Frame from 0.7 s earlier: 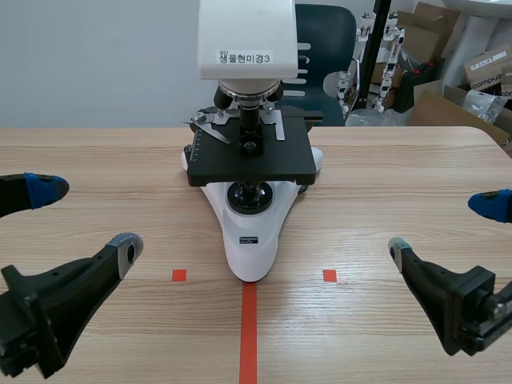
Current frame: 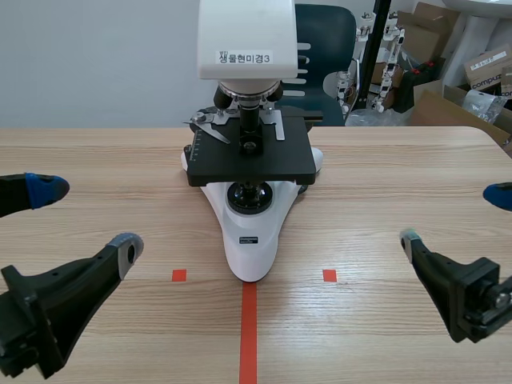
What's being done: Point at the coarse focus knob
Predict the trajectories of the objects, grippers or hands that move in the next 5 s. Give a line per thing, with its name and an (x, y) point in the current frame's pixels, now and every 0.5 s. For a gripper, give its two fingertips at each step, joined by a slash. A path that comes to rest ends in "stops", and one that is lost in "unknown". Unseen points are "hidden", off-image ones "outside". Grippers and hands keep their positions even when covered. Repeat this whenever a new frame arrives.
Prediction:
robot's right gripper: (417, 238)/(496, 197) (476, 153)/outside (510, 77)/outside (451, 69)/(462, 60) (368, 61)/(368, 61) (353, 82)/(354, 81) (340, 84)/(340, 84) (332, 76)/(333, 76) (314, 88)/(315, 88) stops

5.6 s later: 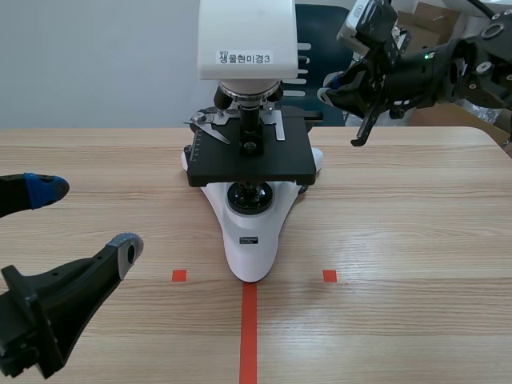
robot's right gripper: (325, 91)/(326, 91) (325, 91)/(326, 91) (325, 91)/(325, 91) (325, 91)/(325, 91) (319, 94)/(342, 63) (443, 70)/(501, 32) (473, 143)/outside (388, 156)/(475, 117) (364, 180)/(449, 135) (365, 190)/(447, 146) (365, 191)/(447, 147)

